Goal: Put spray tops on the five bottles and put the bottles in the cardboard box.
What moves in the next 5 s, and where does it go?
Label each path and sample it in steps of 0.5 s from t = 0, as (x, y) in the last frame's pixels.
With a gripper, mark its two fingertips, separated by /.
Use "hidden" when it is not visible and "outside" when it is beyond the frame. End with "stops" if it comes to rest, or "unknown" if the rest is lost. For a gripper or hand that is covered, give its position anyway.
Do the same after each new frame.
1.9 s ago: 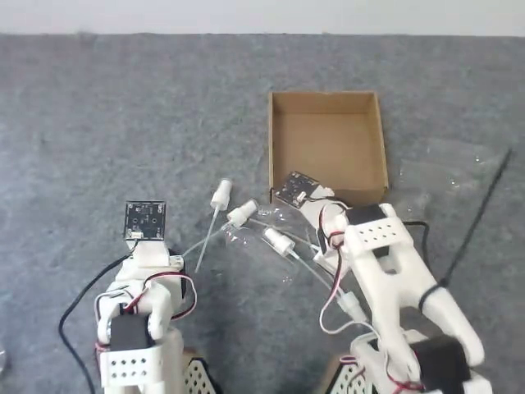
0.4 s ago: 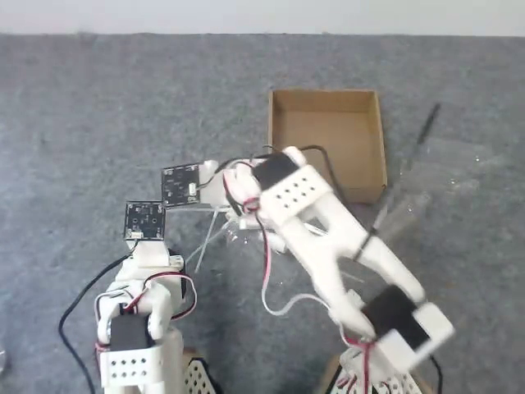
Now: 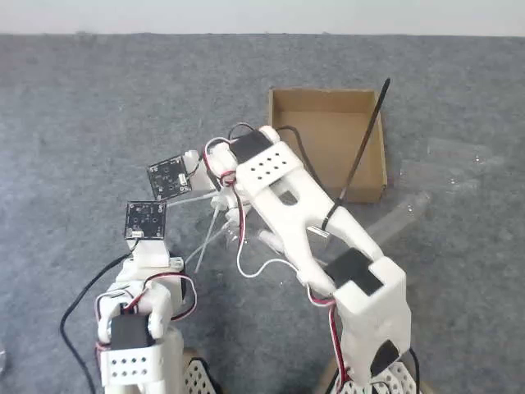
white spray top with tube: (222, 195) hidden (222, 145) stops
white spray top with tube: hidden hidden hidden hidden hidden (342, 294) hidden hidden (331, 299) stops
right gripper: (236, 196)/(234, 187) (233, 178)/(231, 170) (231, 163)/(229, 145) (260, 199)/(263, 181) (289, 235)/(296, 217) (312, 267)/(324, 249) (315, 283)/(326, 265) (319, 280)/(329, 263) (322, 266)/(334, 250) (318, 271)/(329, 256) (312, 282)/(323, 266)

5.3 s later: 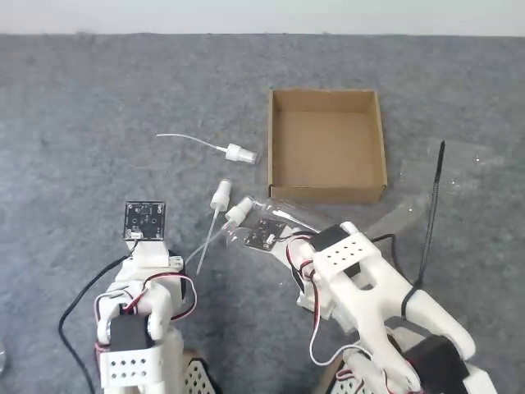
white spray top with tube: hidden hidden hidden hidden hidden (285, 247) (283, 237) (276, 225) (255, 215) (243, 212) (241, 217)
white spray top with tube: (332, 302) (328, 302) (323, 303) (320, 301) (322, 294) (324, 286) (315, 247) (298, 204) (263, 174) (249, 164) (254, 178)
right gripper: (308, 288)/(319, 273) (308, 286)/(316, 274) (307, 284)/(313, 275) (307, 281)/(312, 275) (313, 275)/(318, 269) (319, 269)/(324, 263) (317, 241)/(322, 235) (306, 208)/(311, 202) (265, 179)/(271, 173) (237, 171)/(246, 163) (241, 176)/(255, 165)

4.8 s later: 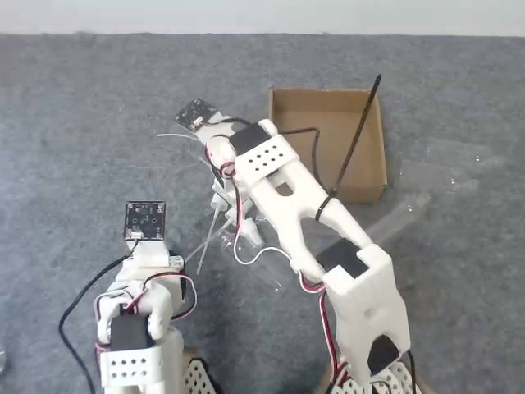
clear plastic bottle: (437, 177) (437, 177) (437, 177) (437, 177) (437, 177) hidden hidden hidden (485, 237) stops
right gripper: (229, 185)/(242, 173) (259, 163)/(275, 152) (354, 144)/(374, 141) (427, 145)/(449, 153) (421, 155)/(445, 166) (440, 179)/(463, 193) (477, 213)/(494, 230) (490, 233)/(506, 249) (488, 243)/(505, 257) (483, 234)/(503, 244) (478, 219)/(499, 225)

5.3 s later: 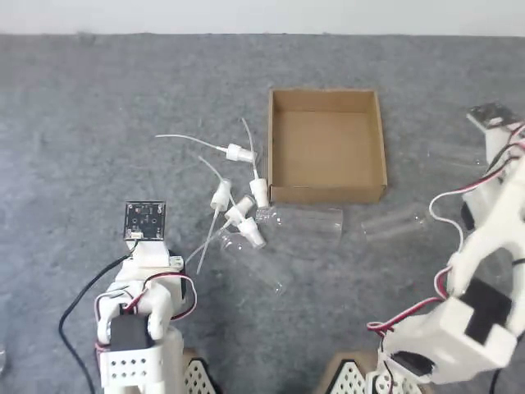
left gripper: (146, 226)/(153, 226) (139, 215)/(145, 214) (132, 204)/(138, 202) (115, 165)/(121, 164) (154, 135)/(161, 137) (197, 143)/(206, 150) (213, 145)/(228, 159) (212, 148)/(220, 156) (167, 160)/(180, 171) (132, 180)/(150, 191) (140, 216)/(158, 224)
right gripper: (475, 210)/(497, 214) (455, 227)/(477, 229) (436, 244)/(457, 244) (412, 262)/(432, 261) (401, 273)/(421, 271) (400, 275)/(420, 273) (400, 275)/(420, 273) (401, 273)/(420, 271) (403, 266)/(422, 263) (400, 246)/(420, 243) (384, 228)/(404, 223)

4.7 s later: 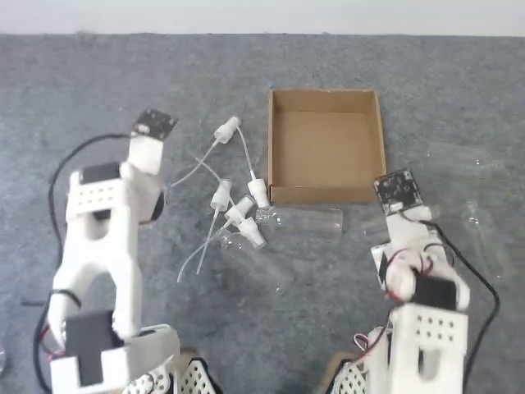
white spray top with tube: (216, 144) (216, 144) (216, 144) (216, 144) (216, 144) hidden hidden hidden (164, 125) (178, 213) (190, 250)
left gripper: (135, 199)/(152, 208) (144, 227)/(162, 235) (128, 176)/(147, 181) (191, 116)/(210, 124) (206, 129)/(221, 136) (205, 141)/(214, 144) (196, 130)/(203, 132) (179, 104)/(185, 105) (162, 112)/(168, 112) (179, 192)/(185, 194) (194, 227)/(201, 230)
right gripper: (391, 220)/(411, 214) (380, 234)/(399, 228) (378, 235)/(398, 229) (378, 235)/(398, 229) (378, 235)/(398, 229) (378, 235)/(398, 229) (378, 235)/(398, 229) (378, 235)/(398, 229) (379, 234)/(399, 229) (387, 229)/(408, 225) (406, 215)/(433, 212)

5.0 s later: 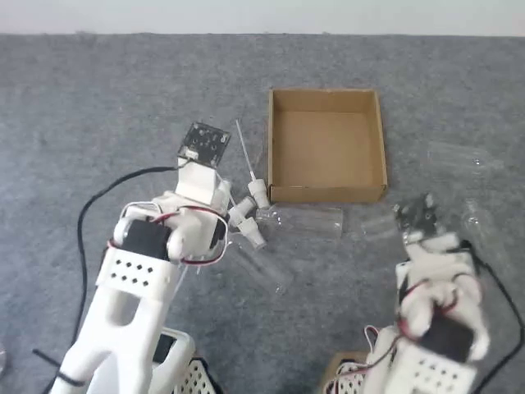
right gripper: (406, 215)/(433, 212) (482, 207)/(512, 199) (469, 222)/(498, 211) (464, 219)/(492, 208) (479, 207)/(502, 198) (496, 192)/(518, 184) (489, 205)/(510, 199) (453, 226)/(476, 222) (425, 238)/(448, 236) (413, 238)/(437, 236) (411, 239)/(435, 236)

